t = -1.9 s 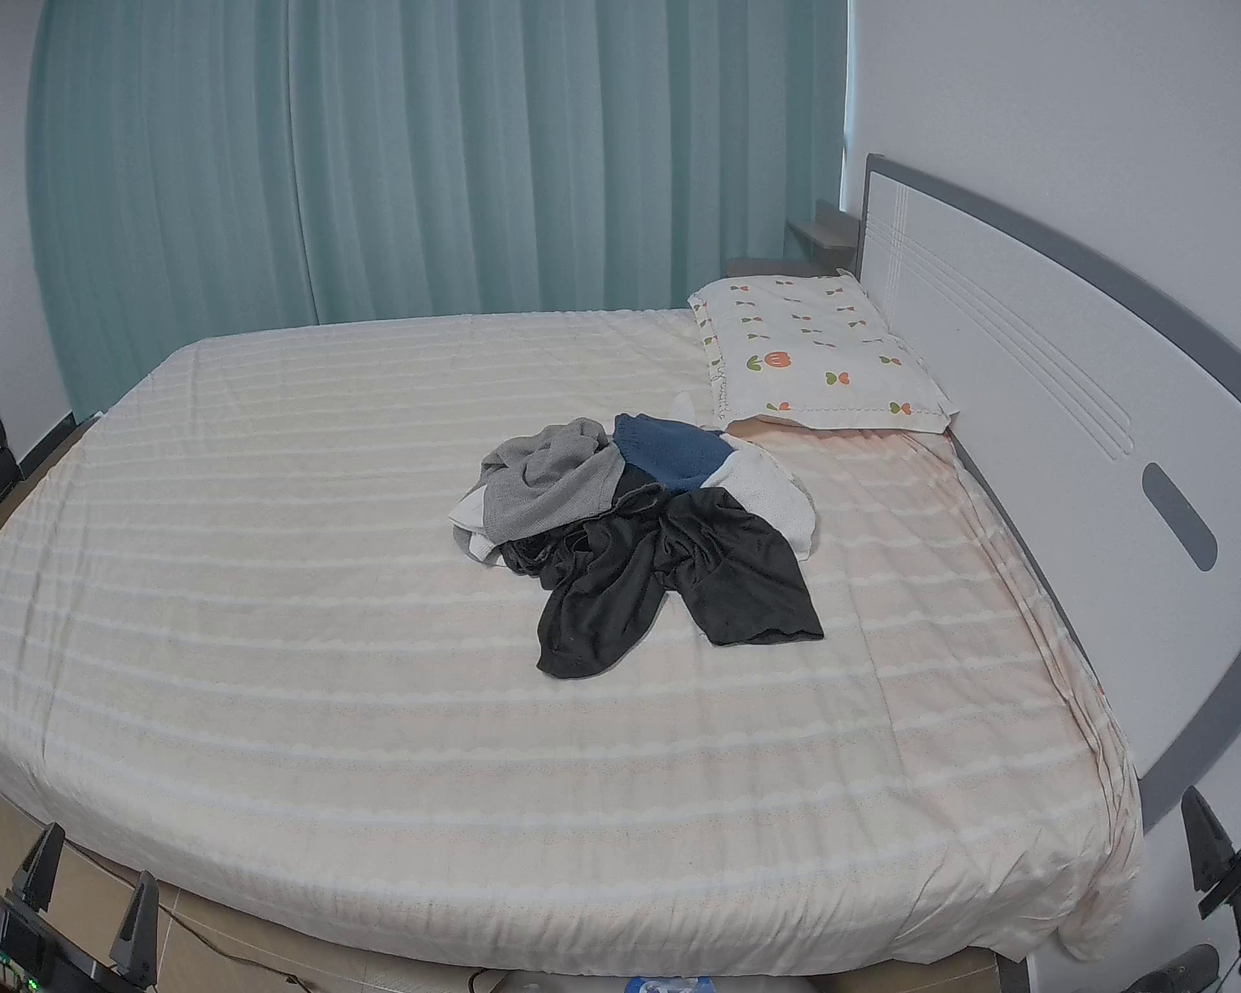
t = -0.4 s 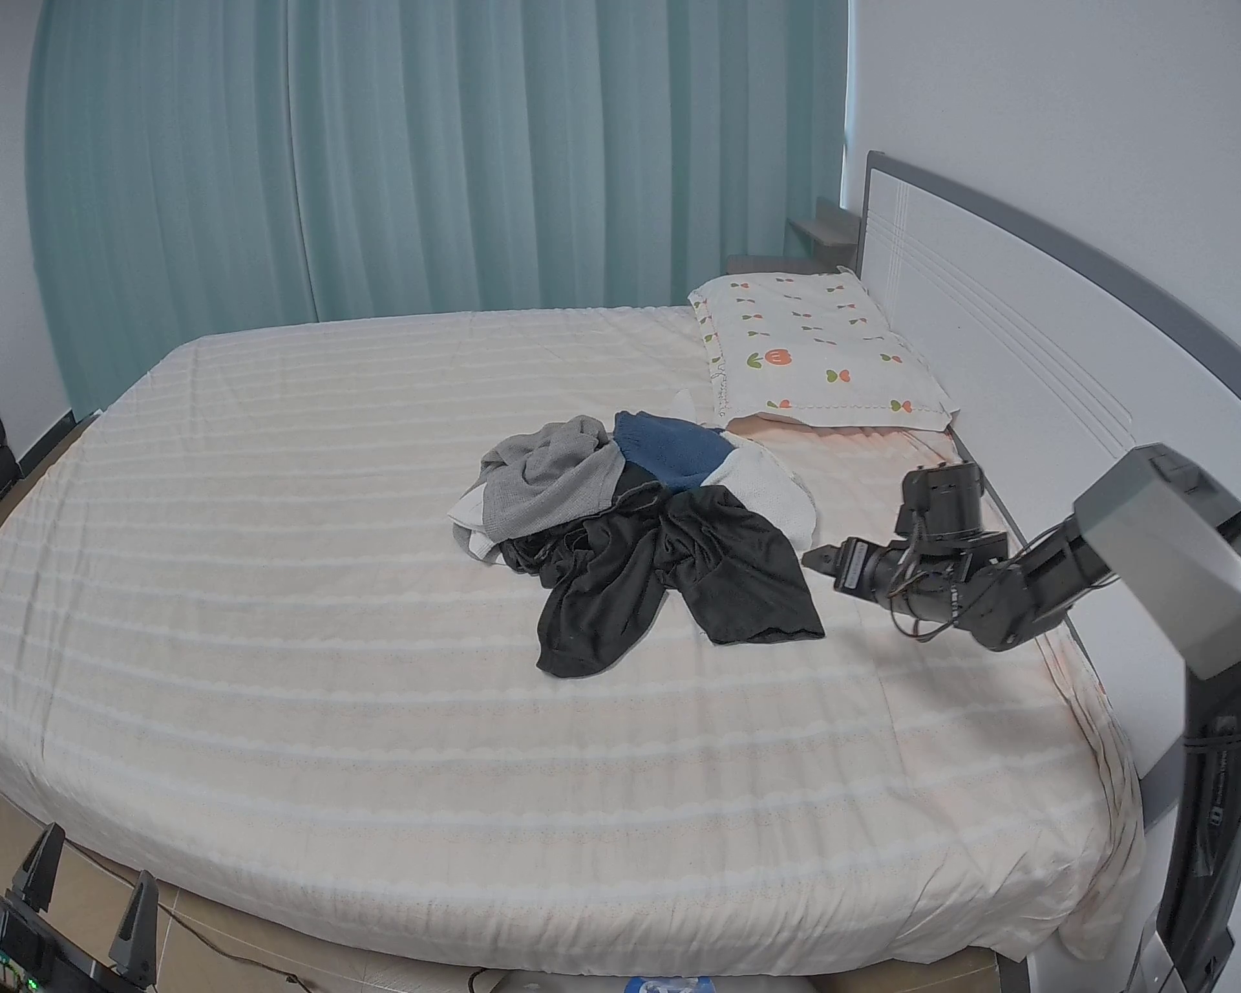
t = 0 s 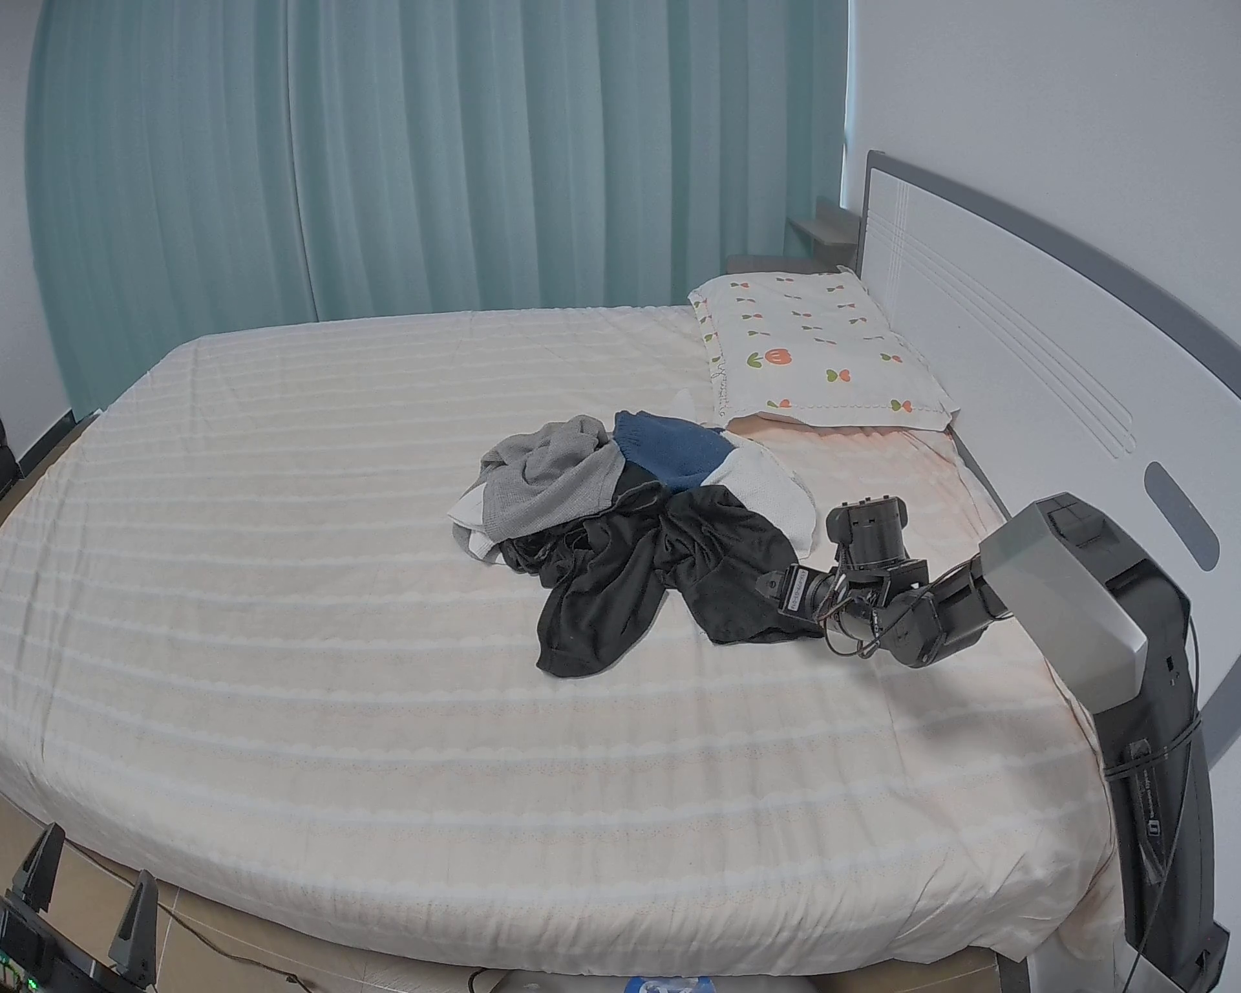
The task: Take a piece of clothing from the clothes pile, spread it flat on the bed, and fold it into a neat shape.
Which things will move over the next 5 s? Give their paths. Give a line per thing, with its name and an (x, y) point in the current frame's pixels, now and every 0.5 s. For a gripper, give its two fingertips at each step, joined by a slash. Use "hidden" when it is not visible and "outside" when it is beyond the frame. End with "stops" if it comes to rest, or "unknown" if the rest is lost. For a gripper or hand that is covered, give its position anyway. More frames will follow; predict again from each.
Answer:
black T-shirt: (669, 576) (669, 576) (669, 576) (674, 582) (684, 594) (699, 612) (705, 621) (704, 621) (708, 613) (727, 621) (756, 592)
robot's left gripper: (60, 826)/(146, 873) (60, 826)/(146, 873) (60, 826)/(146, 873) (60, 826)/(146, 873) (60, 826)/(146, 873) outside/(23, 769) (147, 672)/(232, 722) (364, 662)/(466, 690) (543, 682)/(641, 701) (588, 675)/(684, 689) (588, 653)/(681, 652)
robot's right gripper: (765, 574)/(835, 596) (754, 586)/(822, 606) (773, 604)/(782, 607) (796, 615)/(802, 617) (828, 641)/(833, 643) (870, 612)/(875, 616) (875, 625)/(879, 628) (865, 615)/(869, 618) (836, 545)/(840, 548) (843, 500)/(847, 504) (879, 416)/(881, 421)

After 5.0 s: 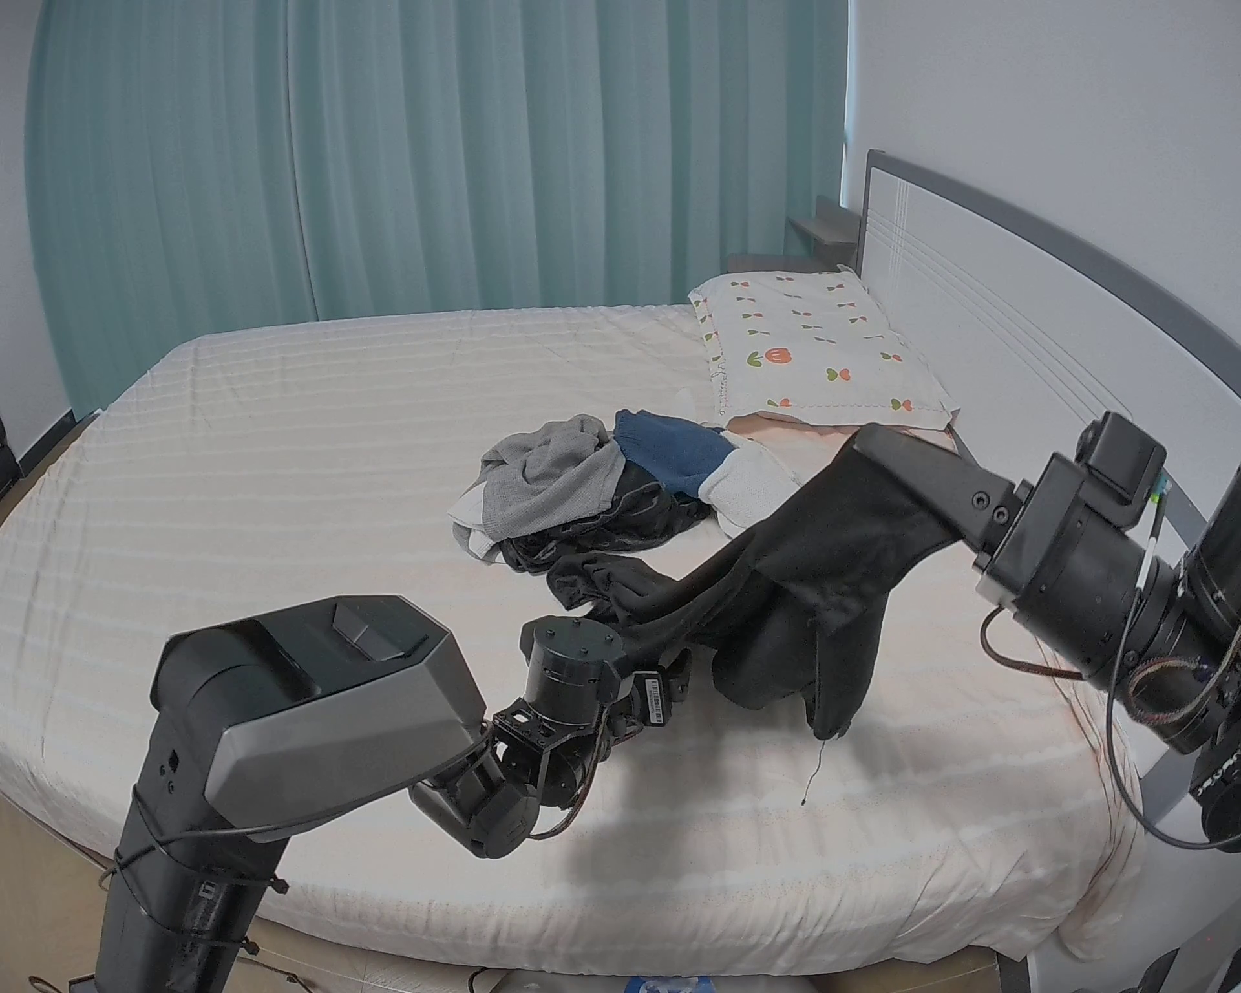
black T-shirt: (756, 592) (785, 578) (751, 636) (724, 664) (704, 672) (683, 680) (682, 682) (693, 680) (686, 672) (678, 671) (675, 689)
robot's left gripper: (588, 653)/(681, 652) (558, 672)/(629, 665) (570, 681)/(576, 679) (505, 659)/(510, 656) (483, 682)/(488, 678) (482, 684)/(487, 680) (470, 667)/(475, 662) (460, 655)/(464, 650) (424, 635)/(429, 630) (398, 625)/(403, 619) (391, 650)/(395, 645)
robot's right gripper: (879, 416)/(881, 421) (926, 362)/(927, 368) (900, 457)/(902, 462) (884, 554)/(887, 558) (888, 590)/(891, 594) (880, 603)/(883, 607) (874, 599)/(877, 603) (883, 577)/(886, 581) (867, 538)/(870, 542) (833, 510)/(837, 514) (842, 545)/(846, 549)

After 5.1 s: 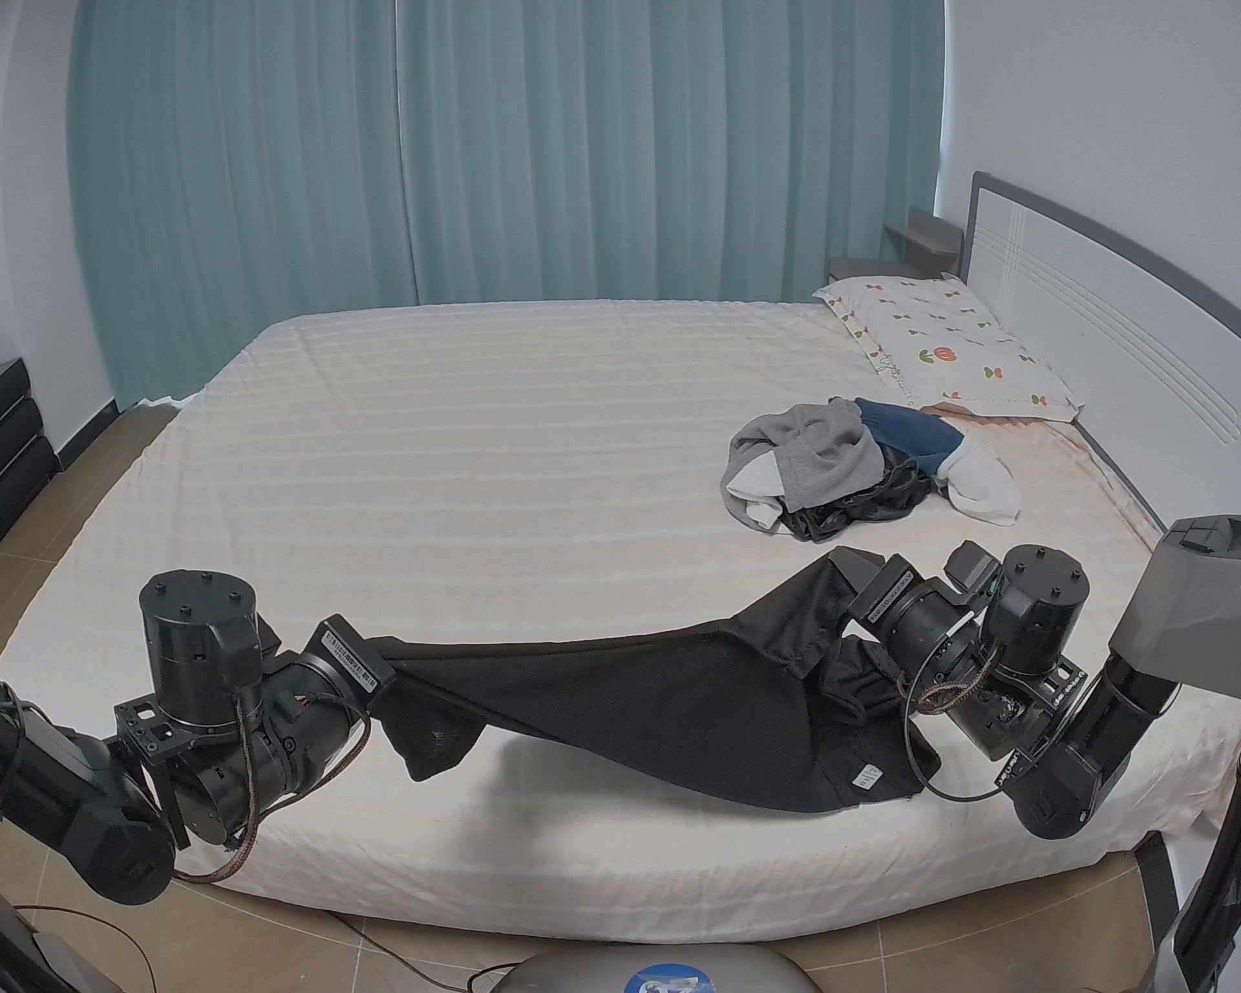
black T-shirt: (675, 692) (679, 694) (683, 702) (695, 699) (706, 652) (692, 569) (694, 579) (701, 615) (703, 659) (698, 718) (694, 749)
robot's left gripper: (392, 651)/(396, 646) (392, 653)/(396, 648) (394, 654)/(398, 649) (417, 669)/(421, 663) (408, 653)/(412, 648) (370, 513)/(375, 505) (403, 441)/(408, 432) (470, 478)/(475, 472) (501, 546)/(505, 541) (489, 628)/(534, 567) (451, 669)/(507, 608)
robot's right gripper: (842, 544)/(846, 548) (845, 530)/(848, 534) (857, 544)/(861, 548) (871, 539)/(875, 543) (938, 449)/(941, 453) (1066, 263)/(1067, 270) (1076, 156)/(1079, 164) (965, 239)/(969, 244) (892, 373)/(896, 376) (834, 484)/(877, 514) (858, 552)/(912, 590)

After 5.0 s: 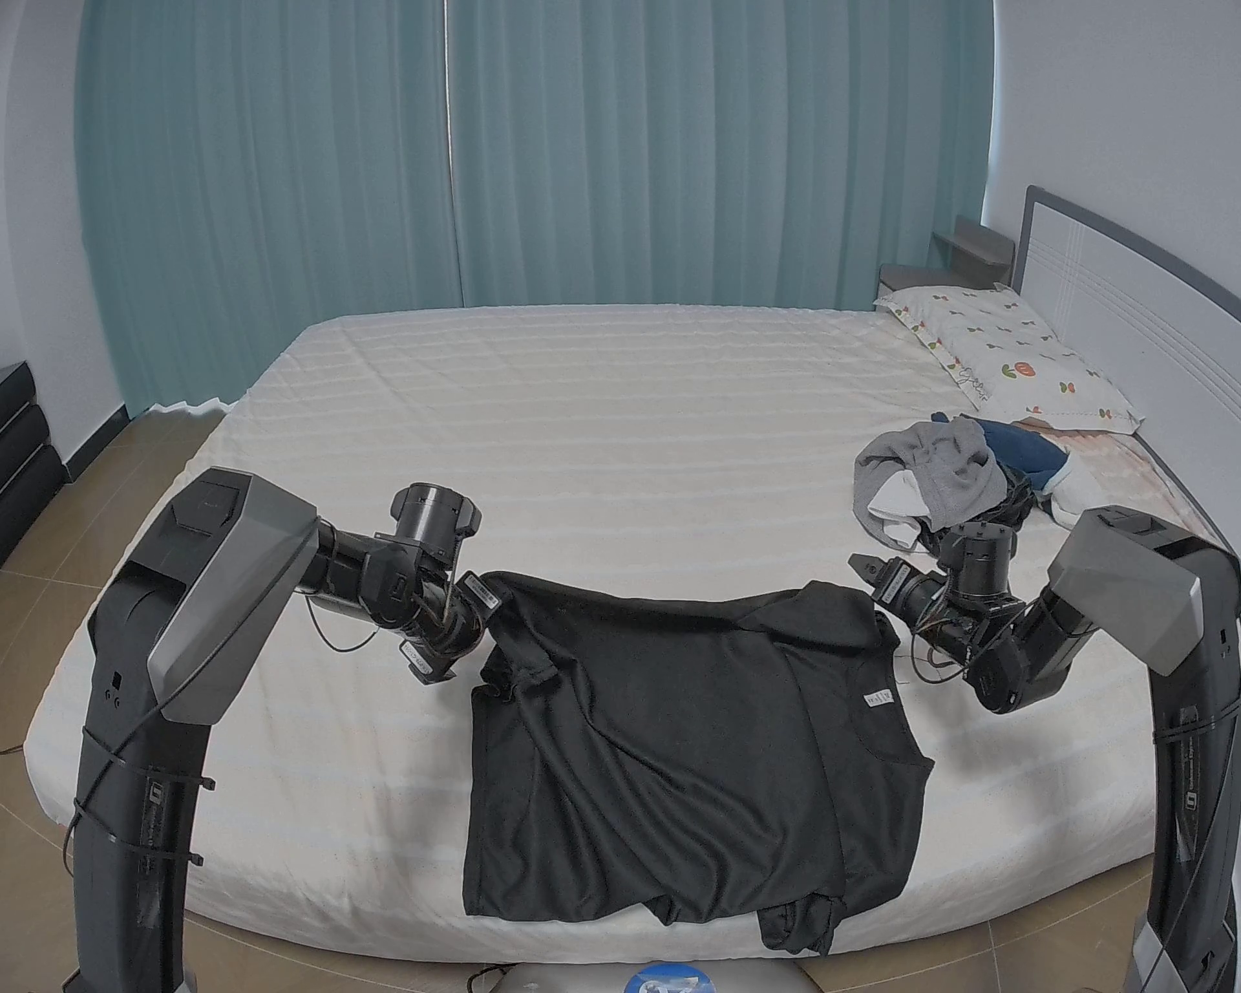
black T-shirt: (694, 749) (690, 747) (683, 747) (683, 747) (683, 747) (683, 744) (685, 735) (685, 735) (685, 735) (685, 735) (674, 723)
robot's left gripper: (451, 669)/(507, 608) (438, 605)/(492, 541) (438, 623)/(492, 565) (432, 676)/(485, 612) (425, 711)/(463, 634) (416, 713)/(451, 632) (414, 714)/(450, 633) (415, 713)/(452, 634) (415, 723)/(452, 644) (438, 762)/(482, 685) (446, 780)/(493, 703)
robot's right gripper: (858, 552)/(912, 590) (883, 561)/(929, 611) (877, 592)/(922, 644) (862, 595)/(908, 645) (825, 584)/(876, 631) (820, 606)/(835, 618) (862, 475)/(864, 478) (846, 506)/(892, 548) (855, 575)/(906, 620) (900, 619)/(939, 681) (927, 640)/(943, 712)

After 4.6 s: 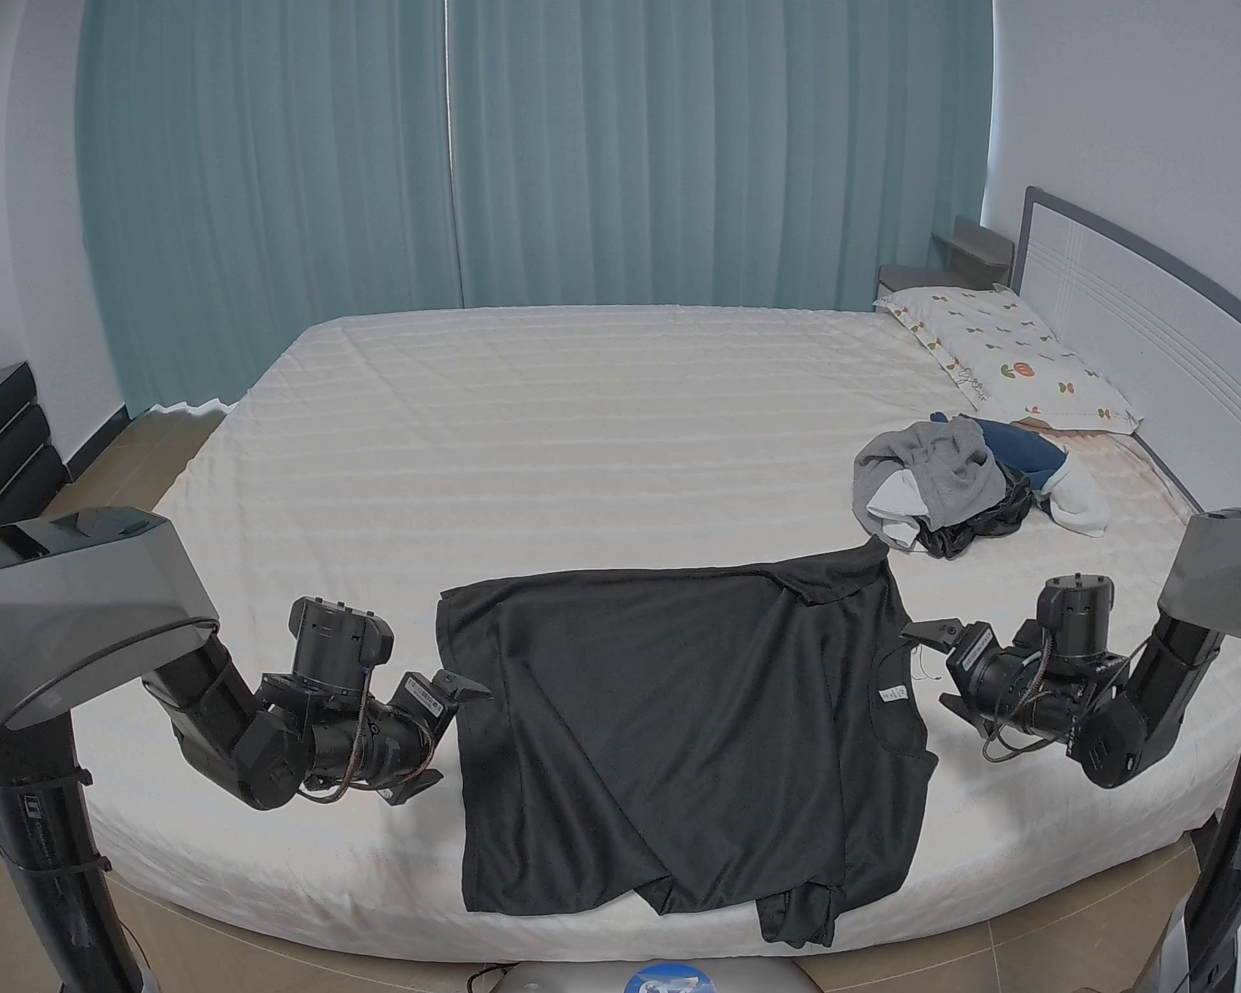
black T-shirt: (685, 735) (672, 720) (659, 705) (646, 700) (638, 706) (638, 706) (637, 706) (635, 705) (633, 704) stops
robot's left gripper: (441, 771)/(486, 693) (447, 780)/(493, 702) (457, 774)/(500, 693) (440, 786)/(487, 708) (399, 830)/(464, 775) (404, 852)/(477, 806) (411, 860)/(488, 820) (434, 843)/(449, 836) (378, 800)/(382, 798) (318, 766)/(322, 764) (324, 779)/(328, 777)
robot's right gripper: (909, 623)/(944, 688) (927, 649)/(942, 721) (921, 658)/(937, 728) (917, 669)/(934, 738) (911, 679)/(931, 746) (909, 682)/(930, 748) (909, 682)/(930, 748) (907, 686)/(929, 751) (871, 726)/(907, 779) (847, 728)/(892, 774) (865, 705)/(870, 709)

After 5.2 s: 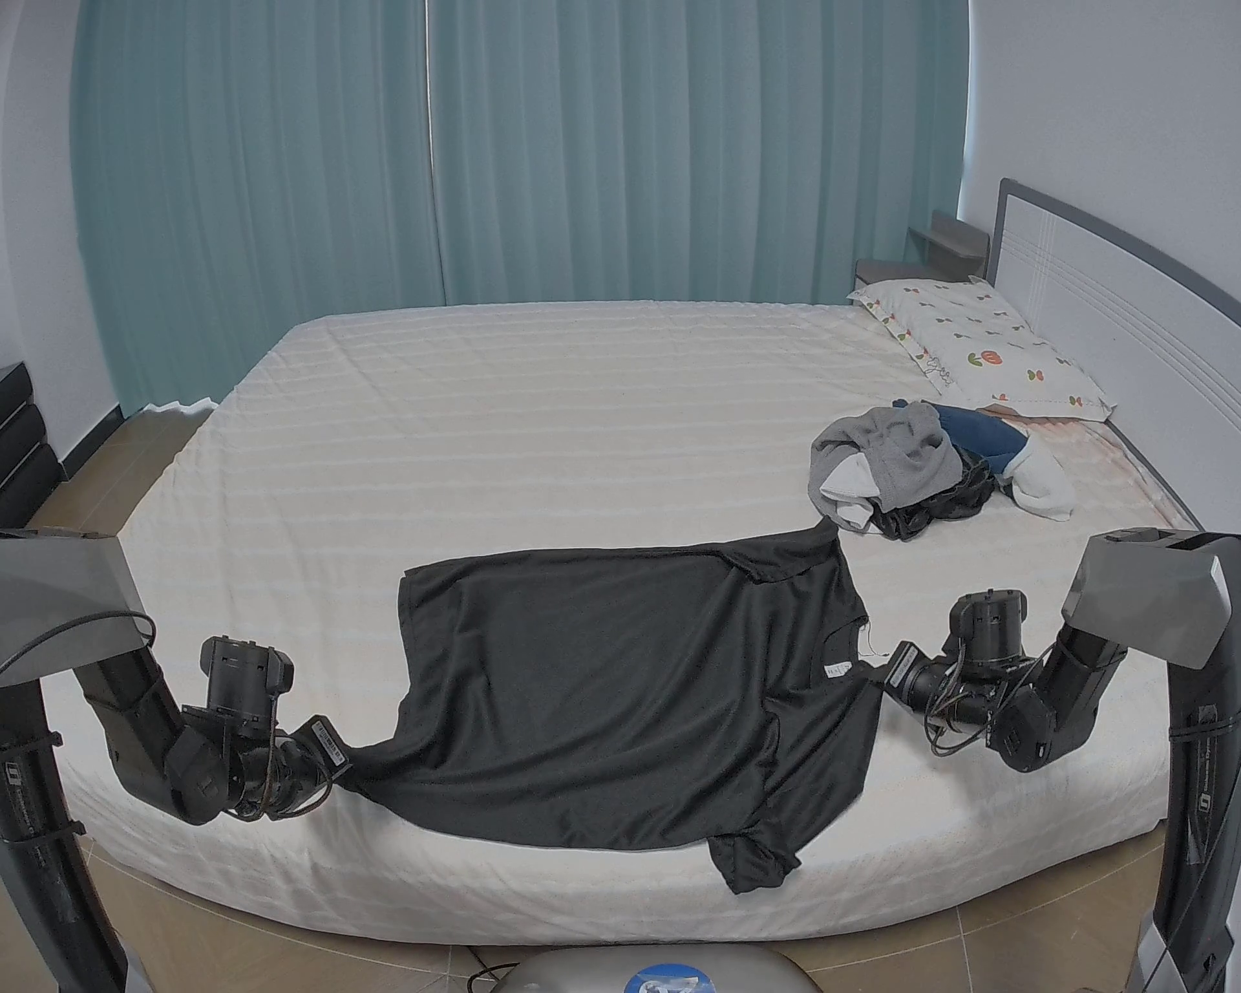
black T-shirt: (632, 694) (629, 662) (627, 653) (626, 654) (626, 654) (626, 654) (631, 674) (641, 701) (643, 713) stops
robot's left gripper: (335, 766)/(338, 763) (299, 733)/(302, 730) (283, 734)/(286, 731) (292, 745)/(295, 742) (296, 749)/(298, 746) (297, 750)/(299, 746) (303, 758)/(306, 755) (336, 830)/(340, 829) (330, 862)/(365, 852) (323, 839)/(393, 808) (341, 800)/(394, 741)
robot's right gripper: (878, 669)/(881, 672) (884, 620)/(886, 622) (873, 609)/(887, 622) (842, 630)/(890, 676) (773, 707)/(833, 739) (785, 723)/(807, 735) (864, 746)/(868, 748) (945, 794)/(949, 795) (934, 816)/(950, 820) (907, 733)/(956, 779) (903, 651)/(927, 719)

